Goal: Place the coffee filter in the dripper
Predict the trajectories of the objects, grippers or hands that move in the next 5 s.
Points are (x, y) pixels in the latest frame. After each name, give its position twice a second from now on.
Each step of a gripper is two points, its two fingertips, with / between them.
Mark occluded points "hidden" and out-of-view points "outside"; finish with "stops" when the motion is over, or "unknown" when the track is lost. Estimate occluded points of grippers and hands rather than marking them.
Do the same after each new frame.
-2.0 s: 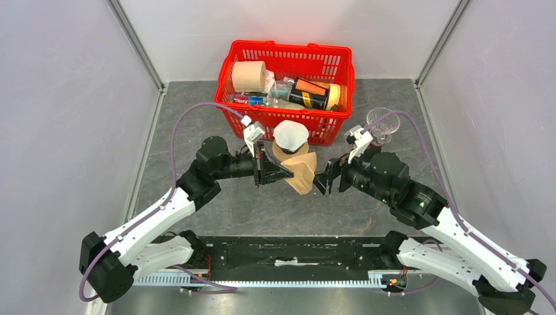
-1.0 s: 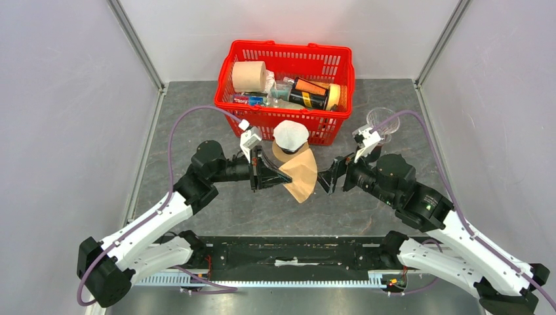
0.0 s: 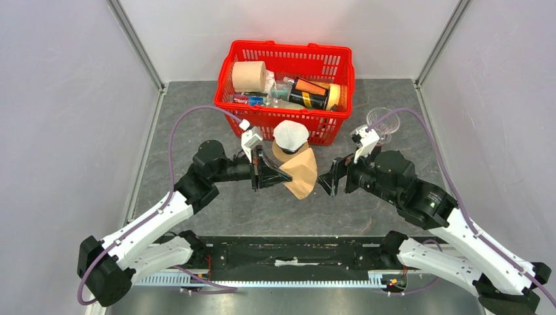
robot's right gripper: (315, 177)/(335, 165) (314, 177)/(334, 165) (311, 176)/(332, 164) (305, 176)/(324, 164) (303, 174)/(321, 162) (303, 167)/(324, 159) (300, 173)/(319, 168) (306, 172)/(326, 169) (310, 168)/(326, 163) (303, 169)/(319, 165) (299, 176)/(310, 172)

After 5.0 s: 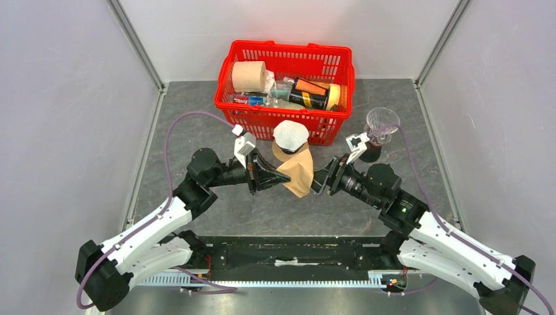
brown paper coffee filter: (298, 172) (299, 176) (301, 174) (307, 171) (320, 172) (325, 171) (326, 171) (327, 172) (330, 173) (329, 171) (329, 178)
robot's left gripper: (290, 178)/(290, 178) (291, 179)/(291, 179) (292, 178)/(292, 178) (282, 166)/(290, 181) (293, 161)/(307, 172) (306, 162)/(325, 171) (316, 166)/(320, 167) (311, 166)/(311, 166) (313, 171)/(320, 174) (307, 172)/(326, 185) (309, 169)/(326, 187)
robot's right gripper: (298, 176)/(308, 173) (296, 172)/(300, 170) (301, 171)/(301, 171) (313, 166)/(313, 166) (324, 170)/(324, 170) (327, 168)/(327, 168) (329, 166)/(329, 166) (341, 169)/(341, 169) (346, 168)/(346, 168) (346, 166)/(346, 166) (338, 172)/(338, 172)

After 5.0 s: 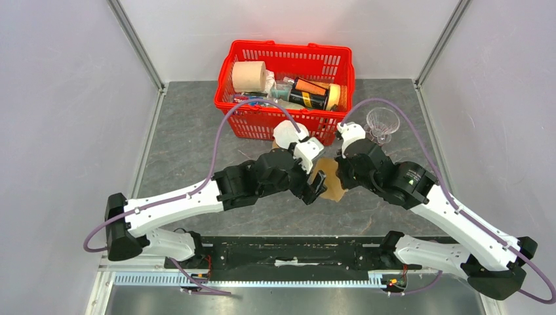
brown paper coffee filter: (329, 179) (334, 174) (370, 127) (382, 114) (381, 114) (383, 117) (384, 118) stops
robot's left gripper: (310, 169)/(326, 187) (309, 170)/(324, 186) (291, 166)/(309, 184) (253, 155)/(279, 164) (237, 154)/(262, 156) stops
robot's right gripper: (337, 172)/(337, 172) (344, 165)/(344, 165) (390, 120)/(390, 120) (397, 118)/(397, 118) (392, 122)/(392, 122) (388, 115)/(400, 119) (390, 104)/(399, 107) (383, 117)/(383, 117) (379, 127)/(379, 127) (378, 131)/(378, 131) (377, 134)/(377, 134)

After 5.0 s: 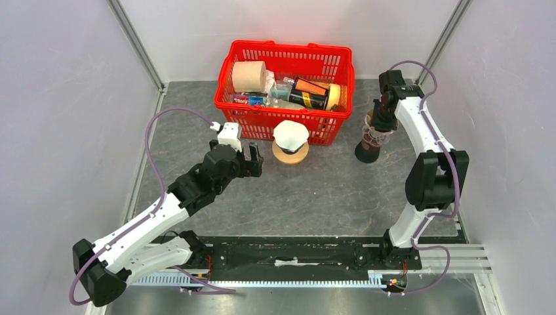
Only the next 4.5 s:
robot's left gripper: (237, 156)/(261, 158) (236, 156)/(261, 158) (236, 156)/(261, 158) (236, 156)/(261, 158) (236, 156)/(260, 159) (236, 156)/(260, 159) (236, 156)/(260, 158) (235, 156)/(260, 158) (228, 157)/(253, 157) (213, 167)/(237, 162)
robot's right gripper: (377, 134)/(377, 134) (377, 134)/(377, 134) (378, 127)/(378, 127) (378, 128)/(378, 128) (377, 133)/(377, 133) (377, 132)/(377, 132) (378, 127)/(380, 127) (379, 113)/(392, 116) (397, 121)/(424, 134) (401, 159)/(423, 177)

